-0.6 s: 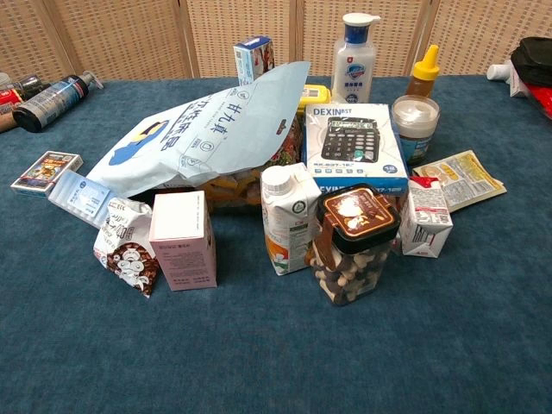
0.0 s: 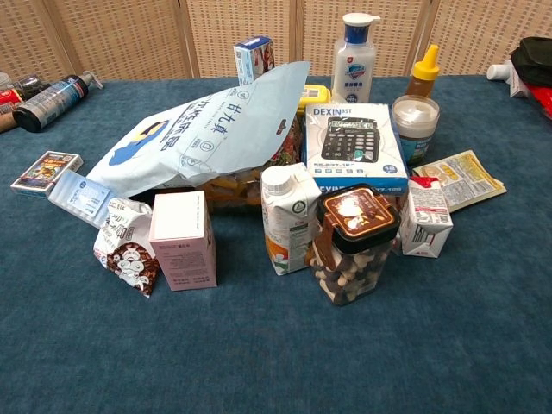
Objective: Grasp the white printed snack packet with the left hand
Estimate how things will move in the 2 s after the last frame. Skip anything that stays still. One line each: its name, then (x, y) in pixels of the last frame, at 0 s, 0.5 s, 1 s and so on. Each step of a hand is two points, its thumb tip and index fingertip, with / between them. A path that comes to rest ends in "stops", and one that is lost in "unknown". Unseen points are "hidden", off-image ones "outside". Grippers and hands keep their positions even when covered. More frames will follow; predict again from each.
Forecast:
white printed snack packet: (127, 245) (127, 245) (127, 245) (127, 245) (101, 250)
left robot hand: outside outside (27, 264)/(106, 177) (62, 285)/(141, 202) (93, 282)/(127, 209)

